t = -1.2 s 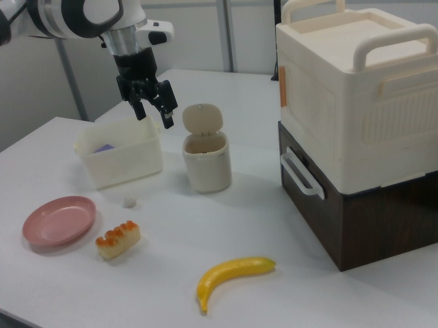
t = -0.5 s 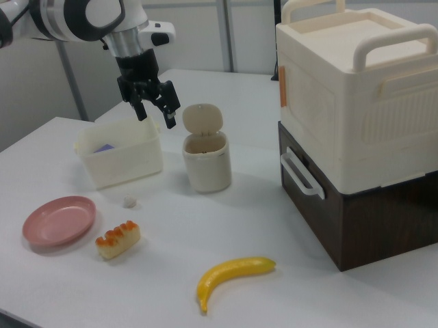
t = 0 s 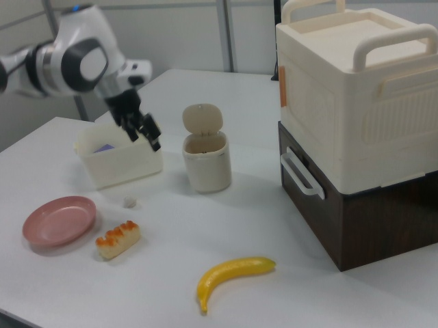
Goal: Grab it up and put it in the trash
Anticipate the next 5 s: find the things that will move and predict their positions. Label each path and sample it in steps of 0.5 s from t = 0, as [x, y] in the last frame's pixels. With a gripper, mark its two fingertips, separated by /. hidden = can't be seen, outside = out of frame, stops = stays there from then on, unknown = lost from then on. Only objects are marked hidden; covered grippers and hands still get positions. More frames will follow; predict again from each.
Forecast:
small white paper ball: [129, 202] [129, 202] [129, 202] [129, 202] [130, 202] [133, 199] [137, 196] [149, 176] [166, 149] [178, 128] hidden
gripper: [157, 148]/[137, 140] [146, 188]/[132, 184] [140, 183]/[126, 177] [128, 197]/[113, 192] [132, 198]/[117, 194] [136, 198]/[127, 195] [137, 195]/[136, 195] [167, 154]/[165, 153] [175, 133]/[173, 132] [188, 123]/[187, 122] [198, 116]/[194, 111]

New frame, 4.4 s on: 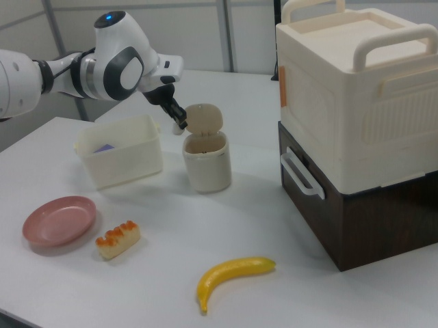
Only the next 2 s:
gripper: [185, 126]/[183, 125] [196, 117]/[194, 115] [202, 118]/[187, 104] [180, 132]/[155, 128] [170, 116]/[144, 108]

